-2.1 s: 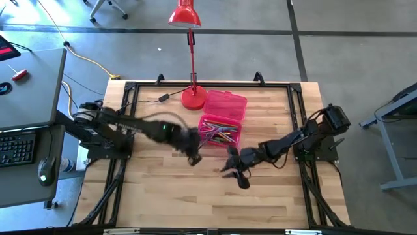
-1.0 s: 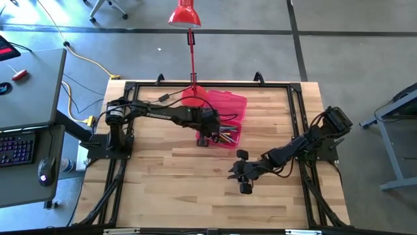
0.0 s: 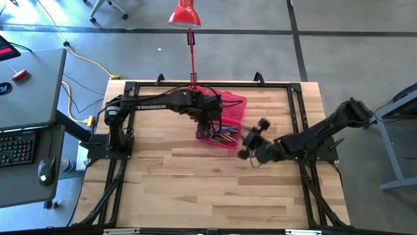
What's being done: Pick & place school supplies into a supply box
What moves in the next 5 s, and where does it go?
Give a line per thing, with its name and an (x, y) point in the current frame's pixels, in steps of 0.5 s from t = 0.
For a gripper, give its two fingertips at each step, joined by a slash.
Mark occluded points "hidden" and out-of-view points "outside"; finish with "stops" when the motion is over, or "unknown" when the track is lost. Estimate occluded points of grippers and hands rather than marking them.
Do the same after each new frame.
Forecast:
pink plastic supply box: (222, 119) (222, 119) (222, 119) (222, 119) (223, 119) (220, 117) (216, 119) (213, 121) (209, 123) (206, 127) (204, 131)
purple scissors: (214, 130) (214, 130) (214, 130) (214, 130) (216, 129) (212, 127) (210, 126) (208, 125) (205, 125) (201, 129) (199, 131)
robot's left gripper: (209, 117)/(209, 126) (187, 99)/(190, 108) (189, 132)/(193, 139) (198, 147)/(200, 154) (202, 141)/(205, 147) (201, 137)/(204, 143) (200, 138)/(203, 144) (199, 138)/(202, 144) (199, 140)/(202, 146) (195, 147)/(199, 153) (183, 128)/(188, 135)
robot's right gripper: (236, 132)/(239, 128) (253, 111)/(253, 110) (257, 101)/(257, 101) (251, 97)/(251, 97) (249, 94)/(249, 94) (242, 99)/(242, 99) (238, 96)/(238, 96) (228, 107)/(228, 107) (221, 114)/(221, 114) (217, 126)/(217, 126) (215, 135)/(215, 135)

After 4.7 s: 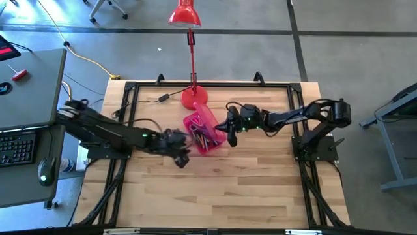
pink plastic supply box: (205, 129) (202, 132) (199, 133) (202, 137) (207, 142) stops
purple scissors: (199, 130) (198, 131) (197, 131) (201, 135) (207, 139) stops
robot's left gripper: (187, 144)/(191, 151) (186, 123)/(190, 130) (185, 121)/(190, 127) (185, 127)/(190, 132) (189, 133)/(194, 138) (166, 114)/(170, 121) (156, 121)/(154, 131) (159, 120)/(160, 128) (165, 124)/(166, 132) (167, 128)/(167, 136) (167, 128)/(167, 136)
robot's right gripper: (216, 129)/(216, 129) (211, 143)/(211, 143) (197, 146)/(197, 146) (200, 150)/(200, 150) (210, 153)/(210, 153) (240, 141)/(240, 141) (261, 148)/(261, 148) (268, 137)/(268, 137) (262, 135)/(262, 135) stops

